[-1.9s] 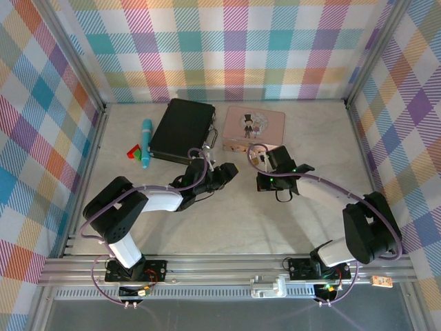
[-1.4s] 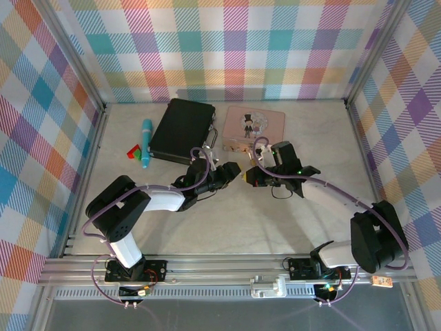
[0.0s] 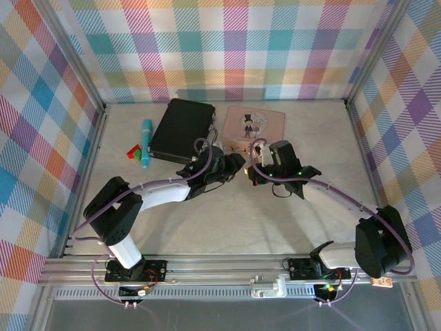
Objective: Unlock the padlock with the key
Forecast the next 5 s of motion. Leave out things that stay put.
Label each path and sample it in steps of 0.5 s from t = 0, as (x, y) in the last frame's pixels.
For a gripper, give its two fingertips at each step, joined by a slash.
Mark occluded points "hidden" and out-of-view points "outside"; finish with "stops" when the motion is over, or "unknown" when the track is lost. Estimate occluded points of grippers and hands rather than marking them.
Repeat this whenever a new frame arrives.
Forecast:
small silver key: (246, 171) (244, 169) (243, 162) (244, 154) (243, 156) (243, 156) (244, 160) (244, 163) stops
robot's left gripper: (241, 165)/(245, 161) (244, 165)/(244, 165) (241, 155)/(241, 155) (243, 151)/(243, 151) (243, 151)/(243, 151) (237, 152)/(241, 149) (227, 156)/(236, 149) (232, 159)/(238, 151) (240, 161)/(243, 155) (241, 160)/(242, 158) (241, 158)/(241, 158)
robot's right gripper: (248, 172)/(248, 172) (247, 172)/(248, 172) (252, 159)/(260, 160) (245, 160)/(249, 162) (244, 158)/(245, 159) (245, 162)/(245, 162) (247, 165)/(247, 165) (246, 164)/(246, 164) (243, 165)/(244, 164) stops

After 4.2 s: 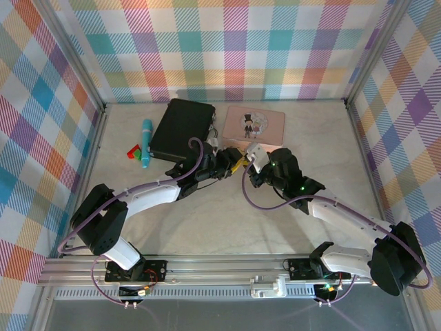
small silver key: (243, 161) (242, 163) (241, 164) (241, 164) (239, 161) (238, 159) (238, 158) (238, 158) (239, 159) (249, 167) (272, 172)
robot's left gripper: (240, 161)/(243, 156) (242, 158)/(242, 158) (238, 158)/(238, 158) (239, 156)/(239, 156) (238, 153)/(238, 153) (238, 150)/(238, 150) (238, 150)/(238, 150) (238, 150)/(238, 150) (229, 152)/(237, 149) (221, 157)/(232, 151) (240, 164)/(254, 162)
robot's right gripper: (244, 162)/(245, 162) (243, 164)/(244, 164) (249, 159)/(256, 155) (245, 160)/(249, 159) (241, 160)/(242, 159) (240, 160)/(241, 160) (240, 159)/(240, 159) (240, 158)/(240, 158) (240, 159)/(240, 159) (251, 169)/(251, 169) (279, 172)/(279, 172)

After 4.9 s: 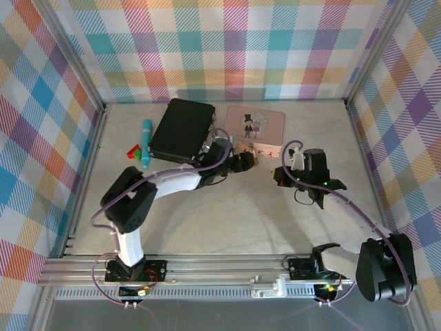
pink tin box: (254, 130) (254, 130) (253, 131) (252, 134) (249, 134) (253, 133) (254, 134) (256, 135) (257, 137) stops
small silver key: (271, 172) (278, 171) (276, 174) (275, 178) (268, 181) (265, 173) (265, 172) (264, 171) (263, 169) stops
robot's left gripper: (237, 161)/(251, 159) (245, 161)/(258, 159) (250, 159)/(257, 158) (256, 161)/(257, 161) (256, 161)/(257, 160) (259, 159)/(260, 158) stops
robot's right gripper: (274, 173)/(274, 173) (282, 173)/(282, 173) (282, 175)/(282, 175) (280, 180)/(280, 180) (273, 183)/(273, 184) (269, 176)/(269, 176) (266, 174)/(266, 174) (266, 173)/(267, 173) (265, 171)/(265, 172) (264, 170)/(264, 170) (267, 167)/(267, 167)

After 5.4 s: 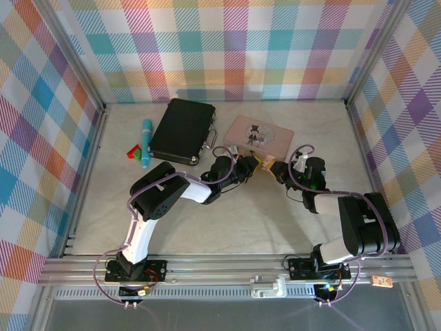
small silver key: (264, 165) (262, 168) (259, 171) (259, 173) (260, 174) (262, 176) (268, 178) (273, 177) (266, 168) (261, 169) (256, 169)
robot's left gripper: (260, 162)/(261, 161) (257, 162)/(258, 160) (257, 164)/(257, 163) (255, 167)/(256, 166) (255, 167)/(255, 165) (264, 166)/(264, 164) (263, 162)/(263, 161) (266, 163)/(267, 162) (254, 172)/(261, 165) (244, 165)/(249, 158) (254, 157)/(257, 154)
robot's right gripper: (268, 166)/(268, 166) (266, 169)/(266, 169) (265, 171)/(265, 171) (263, 173)/(263, 174) (259, 177)/(259, 177) (260, 181)/(260, 181) (271, 179)/(271, 179) (275, 177)/(276, 177) (269, 168)/(269, 168) (264, 171)/(264, 171) (259, 171)/(259, 171)

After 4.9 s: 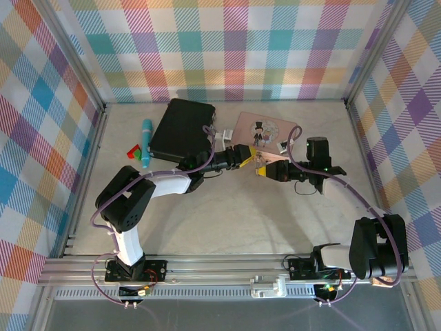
small silver key: (256, 169) (256, 168) (256, 168) (256, 168) (254, 168) (252, 165) (250, 162) (248, 162) (247, 161) stops
robot's left gripper: (253, 156)/(256, 152) (257, 160)/(259, 158) (258, 162)/(259, 161) (259, 165)/(259, 165) (252, 160)/(252, 160) (251, 157)/(251, 157) (250, 153)/(250, 153) stops
robot's right gripper: (259, 172)/(259, 172) (257, 171)/(258, 171) (257, 171)/(257, 171) (257, 170)/(257, 170) (260, 166)/(263, 167) (253, 166)/(255, 166) (248, 161)/(249, 162) (250, 160)/(251, 160) (249, 160)/(251, 160) (247, 161)/(248, 161) (247, 159)/(247, 159)

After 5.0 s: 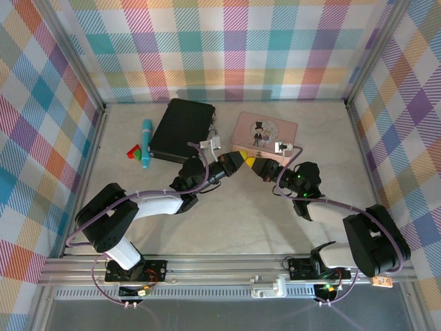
small silver key: (246, 158) (244, 161) (243, 164) (244, 163) (244, 159) (243, 157) (243, 158) (243, 158) (246, 160) (271, 165) (286, 169)
robot's left gripper: (247, 153)/(247, 153) (239, 154)/(243, 153) (243, 158)/(245, 158) (241, 156)/(242, 156) (241, 152)/(241, 152) (242, 153)/(242, 153) (242, 154)/(242, 154) (241, 154)/(241, 154) (233, 157)/(240, 154) (241, 167)/(252, 165) (253, 170)/(265, 170)
robot's right gripper: (247, 159)/(247, 159) (247, 162)/(247, 162) (246, 167)/(246, 167) (248, 163)/(250, 162) (244, 163)/(246, 162) (243, 160)/(244, 160) (242, 159)/(244, 159) (244, 161)/(244, 161) (246, 164)/(246, 164) (282, 169)/(282, 169) (288, 174)/(288, 174)

